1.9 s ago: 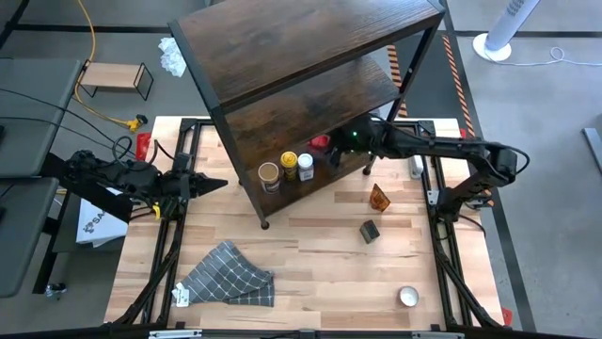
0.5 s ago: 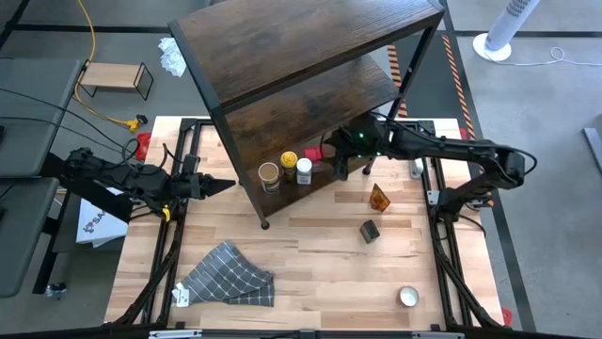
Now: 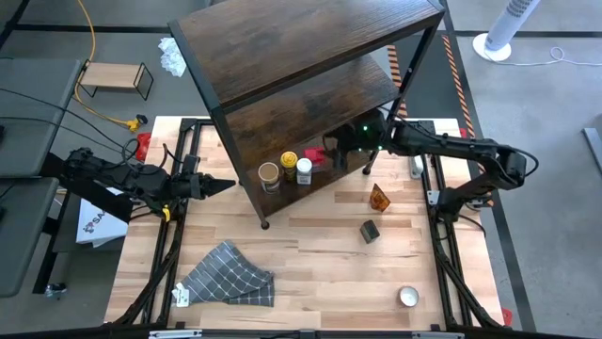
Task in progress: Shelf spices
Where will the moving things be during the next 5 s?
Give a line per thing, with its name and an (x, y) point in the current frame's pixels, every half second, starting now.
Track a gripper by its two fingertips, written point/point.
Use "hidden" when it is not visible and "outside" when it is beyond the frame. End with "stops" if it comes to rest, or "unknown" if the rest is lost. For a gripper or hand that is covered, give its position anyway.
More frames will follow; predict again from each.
robot's left gripper: (236, 182)/(236, 182) (236, 181)/(236, 181) (236, 182)/(236, 182) (236, 185)/(236, 185) (236, 189)/(236, 189) (235, 193)/(235, 193) (232, 194)/(232, 194) (228, 192)/(228, 192) (228, 189)/(228, 189) stops
robot's right gripper: (317, 152)/(321, 137) (315, 141)/(322, 128) (320, 158)/(326, 144) (319, 167)/(328, 153) (310, 180)/(321, 169) (300, 184)/(309, 170) (303, 186)/(316, 169) (315, 176)/(332, 160) (311, 175)/(328, 157) (308, 178)/(323, 161) (308, 174)/(321, 160)

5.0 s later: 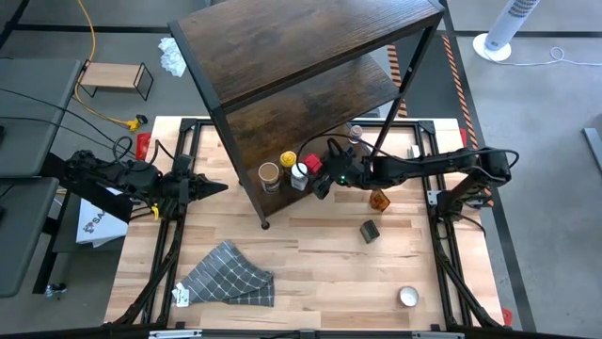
red-lidded spice container: (313, 168) (324, 165) (339, 196) (333, 225) (330, 233) stops
white-capped spice bottle: (299, 176) (299, 176) (299, 176) (299, 176) (299, 176) (299, 176) (299, 176) (299, 176) (306, 177) (334, 204) (356, 247)
robot's left gripper: (228, 187)/(228, 187) (228, 184)/(228, 184) (228, 181)/(228, 181) (228, 178)/(228, 178) (228, 179)/(228, 179) (229, 185)/(229, 185) (228, 198)/(228, 198) (228, 198)/(228, 198) (228, 200)/(228, 200) (228, 201)/(228, 201) (242, 208)/(242, 208)
robot's right gripper: (308, 174)/(321, 160) (323, 171)/(330, 161) (348, 208)/(356, 198) (330, 234)/(337, 224) (328, 243)/(336, 229) (331, 227)/(340, 213) (306, 196)/(317, 183) (295, 182)/(306, 167) (290, 185)/(297, 173) (339, 206)/(346, 197) (348, 264)/(355, 253)

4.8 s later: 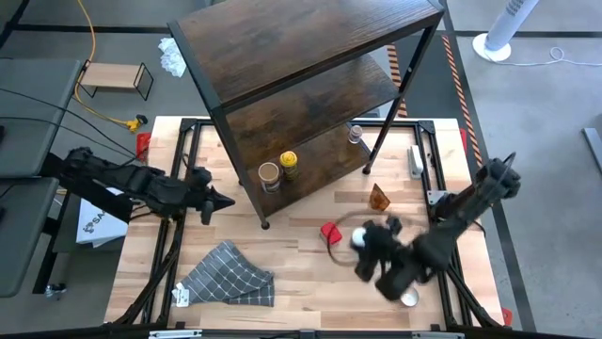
white-capped spice bottle: (358, 239) (352, 260) (346, 281) stops
yellow-lidded spice jar: (290, 166) (290, 166) (290, 166) (290, 166) (290, 166) (290, 166) (289, 165) (289, 162) (288, 161) (309, 180) (310, 194)
robot's left gripper: (235, 203)/(235, 203) (249, 211)/(249, 211) (249, 218)/(249, 218) (247, 220)/(247, 220) (240, 203)/(240, 203) (237, 193)/(237, 193) (240, 190)/(240, 190) (246, 186)/(246, 186) (244, 201)/(244, 201) (239, 179)/(239, 179) (238, 185)/(238, 185)
robot's right gripper: (350, 244)/(357, 234) (340, 281)/(347, 270) (338, 287)/(345, 274) (339, 289)/(346, 273) (328, 222)/(341, 208) (287, 169)/(301, 160) (285, 163)/(296, 150) (281, 164)/(290, 150) (283, 163)/(289, 153) (304, 183)/(310, 172) (321, 199)/(330, 191)

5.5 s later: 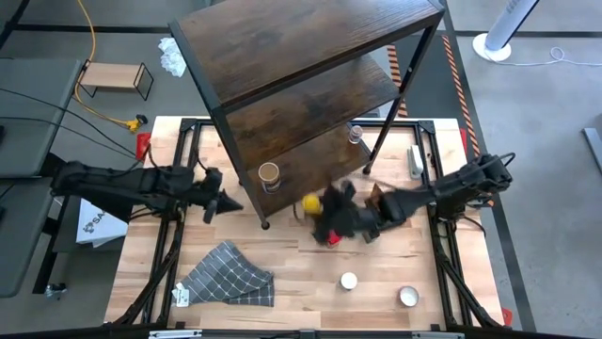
yellow-lidded spice jar: (311, 207) (317, 244) (283, 245) stops
brown-topped spice jar: (269, 177) (269, 177) (269, 177) (269, 177) (269, 177) (269, 177) (262, 158) (258, 149) stops
three-tier wooden shelf: (306, 99) (306, 99) (306, 99) (306, 99) (306, 99) (306, 99) (303, 85) (301, 79) stops
robot's left gripper: (242, 209)/(242, 209) (238, 205)/(238, 205) (237, 183)/(237, 183) (233, 181)/(233, 181) (247, 225)/(247, 225) (264, 219)/(264, 219) (243, 172)/(243, 172) (234, 171)/(234, 171) (220, 183)/(220, 183) (211, 159)/(211, 159) (229, 156)/(229, 156)
robot's right gripper: (306, 212)/(313, 200) (312, 249)/(317, 236) (279, 249)/(284, 238) (288, 243)/(295, 223) (330, 198)/(346, 187) (339, 175)/(349, 170) (341, 202)/(341, 202) (337, 181)/(337, 181) (280, 158)/(286, 151) (267, 144)/(275, 136) (262, 134)/(267, 123)

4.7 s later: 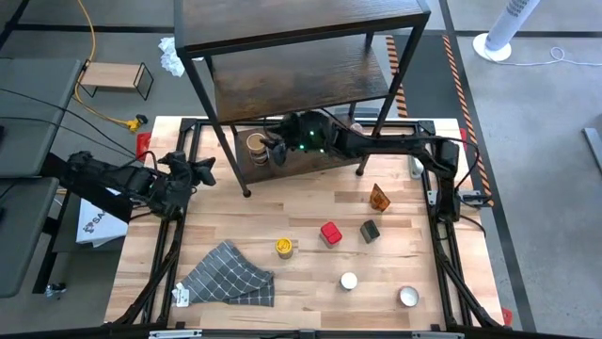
three-tier wooden shelf: (300, 79) (300, 79) (304, 79) (312, 78) (319, 77) (322, 76) stops
small clear shaker: (356, 132) (356, 132) (358, 132) (362, 133) (366, 134) stops
robot's left gripper: (215, 158)/(215, 158) (228, 143)/(228, 143) (254, 131)/(254, 131) (270, 136)/(270, 136) (267, 132)/(267, 132) (260, 142)/(260, 142) (258, 139)/(258, 139) (260, 134)/(260, 134) (270, 132)/(270, 132) stops
robot's right gripper: (261, 140)/(267, 130) (261, 133)/(265, 123) (263, 138)/(265, 127) (271, 153)/(272, 143) (269, 142)/(271, 130) (282, 161)/(284, 148) (271, 175)/(279, 165) (268, 156)/(278, 146) (267, 150)/(276, 140) (265, 147)/(273, 136) (269, 157)/(275, 144)

